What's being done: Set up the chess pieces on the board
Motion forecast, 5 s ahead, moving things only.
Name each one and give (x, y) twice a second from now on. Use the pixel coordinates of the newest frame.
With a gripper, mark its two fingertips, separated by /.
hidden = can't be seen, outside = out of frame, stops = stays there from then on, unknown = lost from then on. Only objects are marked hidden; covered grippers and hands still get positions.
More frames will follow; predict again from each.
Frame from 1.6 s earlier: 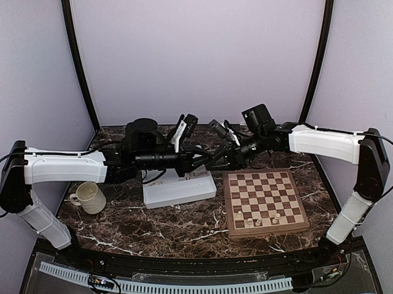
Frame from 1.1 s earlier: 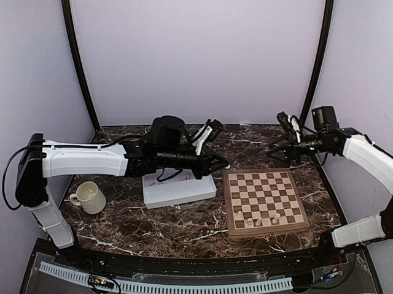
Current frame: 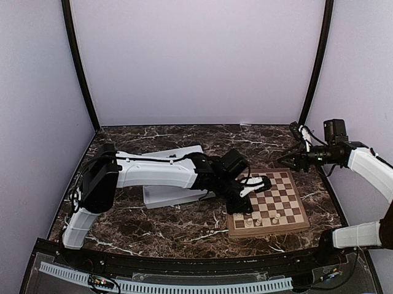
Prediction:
robot's left gripper: (250, 209)/(251, 212) (250, 212)/(251, 215) (250, 213)/(251, 216) (250, 213)/(251, 217) (250, 211)/(252, 217) (249, 208)/(252, 215) (248, 188)/(251, 197) (191, 167)/(198, 171) (177, 161)/(185, 163) (183, 173)/(190, 175) (184, 176)/(190, 178)
robot's right gripper: (279, 160)/(282, 154) (279, 161)/(282, 154) (278, 161)/(282, 155) (278, 161)/(282, 155) (278, 162)/(281, 155) (278, 162)/(281, 155) (277, 162)/(281, 156) (277, 164)/(280, 157) (271, 171)/(274, 164) stops

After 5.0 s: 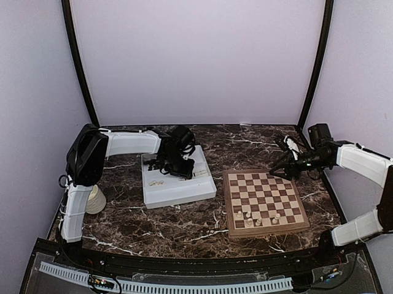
white bishop: (188, 175) (175, 179) (182, 164) (197, 160) (196, 155) (195, 155) (191, 154) (189, 154) (191, 154) (195, 155) (199, 155)
robot's left gripper: (184, 176)/(191, 177) (180, 179)/(184, 180) (186, 157)/(188, 159) (194, 163)/(196, 165) (194, 158)/(196, 161) (194, 157)/(196, 160) (189, 156)/(195, 162) (185, 158)/(189, 162) (184, 161)/(187, 164) (182, 165)/(187, 169) (186, 165)/(192, 169)
robot's right gripper: (270, 173)/(273, 166) (270, 173)/(273, 166) (258, 156)/(260, 149) (218, 146)/(220, 143) (202, 149)/(203, 151) (196, 155)/(197, 156) (192, 150)/(192, 150) (193, 150)/(194, 151) (196, 149)/(197, 150) (201, 152)/(202, 152) (200, 153)/(200, 153)

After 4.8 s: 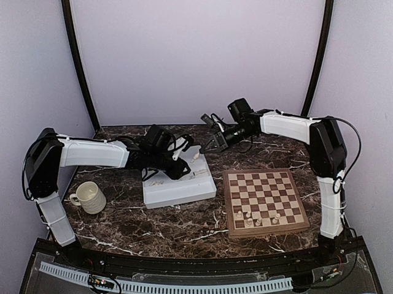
white bishop: (196, 156) (203, 152) (211, 149) (224, 151) (263, 181) (285, 205) (286, 216) (284, 219) stops
white pawn: (185, 179) (185, 170) (186, 160) (187, 149) (188, 145) (186, 153) (186, 153) (186, 153) (187, 154) (188, 156) (196, 163)
robot's left gripper: (183, 166)/(190, 171) (190, 166)/(194, 168) (192, 167)/(193, 168) (186, 156)/(188, 157) (187, 154)/(189, 155) (184, 160)/(186, 161) (184, 160)/(186, 161) (184, 161)/(186, 161) (183, 162)/(185, 163) (183, 163)/(185, 164) (195, 172)/(196, 172)
robot's right gripper: (201, 152)/(202, 152) (199, 154)/(199, 154) (200, 154)/(200, 154) (225, 145)/(226, 144) (268, 182)/(269, 180) (289, 208)/(290, 206) (289, 214)/(289, 212) (286, 217)/(286, 214) (285, 218)/(285, 216) (289, 216)/(288, 208) (257, 180)/(256, 170)

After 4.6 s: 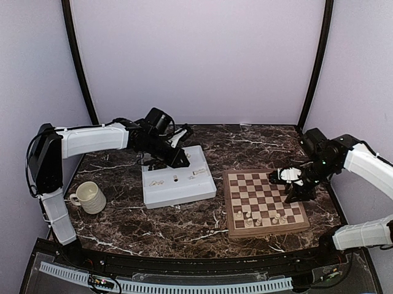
white pawn: (188, 156) (198, 165) hidden hidden hidden hidden hidden (224, 149) (225, 148) hidden hidden
robot's left gripper: (187, 164)/(188, 165) (197, 175)/(198, 175) (199, 183)/(200, 183) (201, 185)/(201, 184) (201, 186)/(201, 185) (197, 166)/(198, 165) (206, 140)/(210, 143) (215, 151)/(219, 149) (222, 150)/(226, 148) (226, 149)/(228, 148) (227, 153)/(229, 153)
robot's right gripper: (287, 202)/(286, 193) (238, 175)/(237, 164) (211, 180)/(207, 167) (204, 184)/(201, 174) (205, 181)/(204, 177) (218, 160)/(218, 157) (220, 163)/(220, 160) (224, 155)/(225, 152) (225, 154)/(226, 151) (226, 155)/(227, 152) (267, 147)/(272, 138)

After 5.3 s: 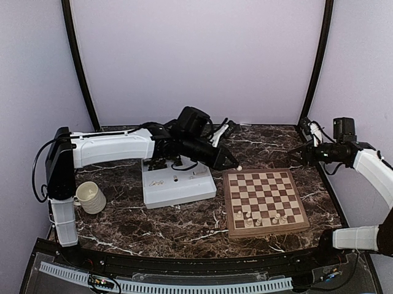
white pawn: (238, 168) (245, 201) (251, 209) (255, 213) stops
robot's left gripper: (236, 165)/(238, 165) (256, 198)/(258, 201) (256, 203)/(257, 205) (258, 210)/(259, 212) (257, 213)/(258, 215) (256, 211)/(258, 217) (259, 200)/(262, 208) (208, 148)/(213, 153) (192, 161)/(196, 164) (193, 167)/(197, 170) (195, 171)/(199, 175)
robot's right gripper: (288, 153)/(295, 149) (291, 153)/(298, 149) (290, 154)/(298, 150) (290, 154)/(297, 150) (290, 154)/(297, 150) (290, 154)/(297, 150) (290, 154)/(297, 150) (289, 157)/(295, 153) (287, 161)/(292, 158) stops

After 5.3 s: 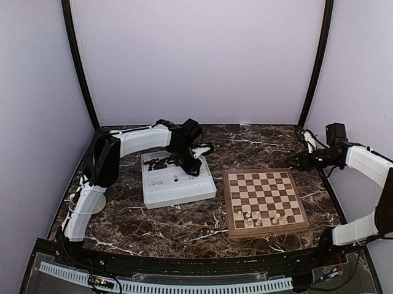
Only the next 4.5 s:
tall white chess piece: (200, 172) (199, 172) (200, 159) (204, 144) (215, 156) (214, 155) (214, 153) (229, 147) (250, 159) (267, 192)
robot's left gripper: (195, 173)/(197, 175) (194, 172)/(196, 174) (191, 159)/(193, 162) (198, 148)/(200, 151) (208, 158)/(210, 160) (209, 158)/(211, 161) (209, 156)/(211, 159) (205, 152)/(210, 158) (186, 138)/(199, 151) (176, 133)/(191, 145)
robot's right gripper: (286, 162)/(291, 159) (285, 161)/(290, 158) (269, 144)/(272, 140) (233, 142)/(234, 139) (220, 150)/(221, 147) (218, 152)/(218, 150) (217, 153)/(218, 151) (222, 151)/(222, 150) (265, 151)/(266, 149) (272, 190)/(271, 187)

